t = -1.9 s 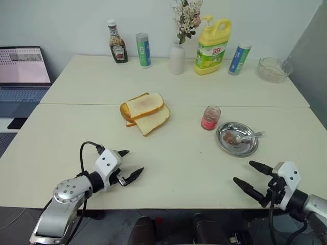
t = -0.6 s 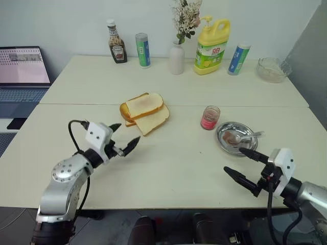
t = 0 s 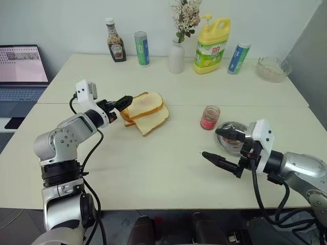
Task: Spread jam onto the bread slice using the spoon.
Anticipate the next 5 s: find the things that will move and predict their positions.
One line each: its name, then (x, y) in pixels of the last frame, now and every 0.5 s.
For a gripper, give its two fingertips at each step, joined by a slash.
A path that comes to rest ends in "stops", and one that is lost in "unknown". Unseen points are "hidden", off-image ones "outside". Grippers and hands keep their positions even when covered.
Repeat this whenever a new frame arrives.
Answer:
white bread slice: (145, 105) (145, 105) (145, 105) (145, 104) (143, 97) (142, 101) (141, 102) (142, 102) (143, 93) (161, 89) (169, 153)
left gripper: (126, 102)/(133, 97) (127, 107)/(134, 102) (128, 110)/(135, 101) (132, 109)/(136, 104) (130, 99)/(133, 95) (131, 105)/(133, 102) (130, 102)/(132, 99) (130, 104)/(132, 100) (133, 92)/(134, 89) (148, 87)/(150, 84) (157, 151)/(159, 148)
right gripper: (215, 131)/(202, 153) (212, 125)/(198, 147) (210, 122)/(196, 144) (210, 121)/(196, 143) (210, 121)/(196, 143) (209, 123)/(194, 145) (208, 126)/(195, 147) (209, 126)/(195, 147) (209, 127)/(195, 148) (218, 132)/(206, 155) (219, 144)/(210, 170)

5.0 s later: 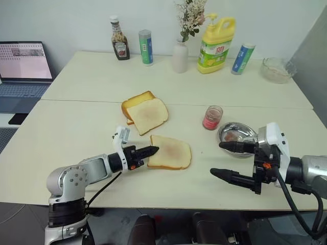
white bread slice: (169, 153) (167, 157) (165, 160) stops
metal spoon: (244, 137) (244, 137) (244, 137) (244, 137) (244, 137) (244, 137) (244, 137) (244, 137) (243, 137) (241, 136) (248, 127)
left gripper: (157, 151)/(159, 148) (144, 144)/(152, 147) (132, 138)/(145, 145) (138, 127)/(152, 144) (172, 125)/(175, 155) (186, 128)/(185, 158) (189, 128)/(189, 158) (189, 128)/(190, 158) (188, 127)/(189, 157) (187, 127)/(188, 156) (178, 118)/(185, 144)
right gripper: (219, 144)/(210, 170) (216, 148)/(208, 175) (212, 152)/(206, 180) (213, 148)/(206, 176) (260, 135)/(240, 147) (264, 138)/(259, 135) (262, 136)/(260, 129) (259, 134)/(256, 126) (254, 132)/(252, 126) (254, 129)/(253, 125) (263, 115)/(262, 112)

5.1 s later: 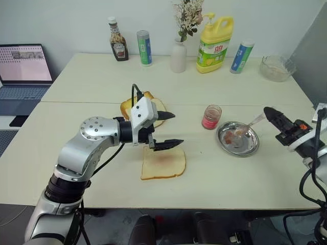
metal spoon: (249, 125) (240, 111) (226, 104) (219, 104) (215, 111) (215, 112) (215, 112) (215, 111) (218, 109) (220, 104) (222, 104)
left gripper: (176, 116)/(184, 140) (179, 111)/(189, 134) (187, 108)/(198, 130) (189, 109)/(200, 130) (183, 110)/(195, 131) (182, 112)/(193, 132) (181, 112)/(192, 132) (179, 115)/(190, 135) stops
right gripper: (265, 112)/(264, 108) (250, 98)/(249, 95) (231, 91)/(230, 88) (220, 92)/(218, 89) (214, 102)/(212, 100) (217, 103)/(215, 100) (217, 103)/(215, 100) (218, 103)/(216, 100) (222, 100)/(221, 97) (228, 95)/(227, 91) (231, 95)/(230, 91)

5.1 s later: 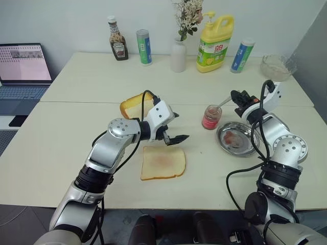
metal spoon: (222, 104) (224, 104) (217, 105) (212, 110) (213, 112) (213, 112) (211, 113) (211, 112) (213, 112) (215, 108) (218, 106)
right gripper: (232, 95)/(231, 91) (236, 94)/(235, 90) (220, 94)/(217, 91) (211, 101)/(208, 98) (213, 103)/(211, 101) (214, 102)/(212, 99) (211, 103)/(209, 100) (214, 103)/(212, 100) (216, 103)/(215, 100) (222, 98)/(221, 95) (228, 96)/(227, 93)

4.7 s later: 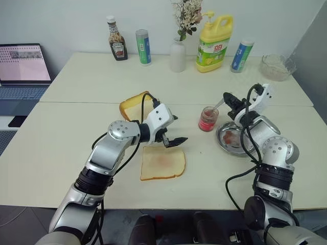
metal spoon: (216, 106) (219, 106) (220, 105) (221, 105) (197, 119) (173, 133) (157, 148) (160, 148) (163, 146) (159, 145) (160, 149)
left gripper: (178, 118)/(188, 138) (178, 118)/(188, 138) (179, 118)/(189, 138) (180, 117)/(190, 137) (161, 134)/(169, 156) (142, 150)/(149, 174) (133, 159)/(138, 185) (135, 155)/(141, 181) (136, 153)/(143, 178) (134, 152)/(141, 177) (135, 147)/(142, 172)
right gripper: (225, 96)/(224, 93) (230, 96)/(229, 93) (231, 96)/(230, 92) (235, 94)/(235, 90) (207, 105)/(206, 102) (178, 117)/(177, 113) (157, 131)/(155, 129) (156, 135)/(155, 132) (157, 136)/(156, 133) (156, 130)/(155, 128) (164, 133)/(162, 130)

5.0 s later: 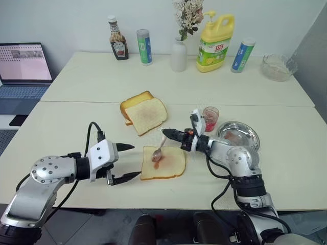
metal spoon: (160, 149) (158, 150) (159, 154) (165, 150) (167, 152) (166, 155) (170, 151) (180, 146) (178, 149) (185, 146) (203, 133)
left gripper: (135, 147)/(142, 172) (134, 146)/(141, 170) (135, 146)/(142, 170) (135, 148)/(141, 173) (135, 149)/(140, 174) (135, 150)/(140, 175) (136, 151)/(141, 176) (138, 150)/(143, 175) (143, 148)/(147, 174) (149, 150)/(151, 177) (153, 155)/(152, 184)
right gripper: (164, 133)/(162, 130) (165, 136)/(164, 133) (168, 140)/(167, 137) (174, 137)/(173, 134) (176, 139)/(175, 136) (175, 142)/(173, 139) (180, 138)/(179, 135) (189, 134)/(188, 131) (188, 136)/(187, 134) (197, 134)/(196, 131) (219, 122)/(218, 119)

